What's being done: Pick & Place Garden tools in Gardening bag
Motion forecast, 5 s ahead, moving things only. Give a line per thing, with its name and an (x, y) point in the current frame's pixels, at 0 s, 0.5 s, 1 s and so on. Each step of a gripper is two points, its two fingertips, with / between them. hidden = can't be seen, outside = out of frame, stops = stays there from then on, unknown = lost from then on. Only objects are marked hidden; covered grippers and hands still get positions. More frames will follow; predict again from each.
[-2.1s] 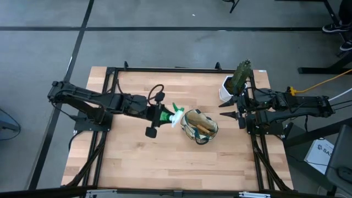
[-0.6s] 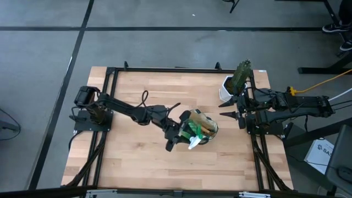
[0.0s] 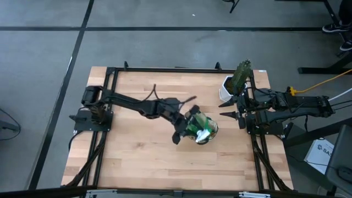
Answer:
green spray bottle: (197, 128) (201, 134) (201, 132) (202, 131) (202, 130) (202, 129) (202, 129) (201, 128) (200, 125) (189, 130) (192, 126)
robot's left gripper: (204, 132)/(201, 137) (206, 140)/(202, 143) (205, 135)/(201, 138) (206, 137)/(203, 140) (207, 134)/(204, 137) (208, 130)/(205, 134) (206, 131)/(204, 135) (206, 130)/(203, 134) (207, 126)/(204, 131) (192, 136)/(187, 139) (196, 133)/(192, 136)

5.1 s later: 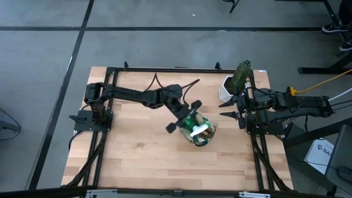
green spray bottle: (194, 125) (201, 126) (202, 127) (200, 128) (197, 129) (195, 129) stops
robot's left gripper: (199, 130)/(195, 134) (208, 129)/(206, 134) (210, 127)/(208, 131) (207, 128)/(205, 133) (202, 129)/(201, 133) (200, 129)/(198, 134) (196, 125)/(193, 133) (178, 120)/(176, 129) (160, 106)/(160, 114) (151, 110)/(150, 117) (151, 114)/(150, 120)

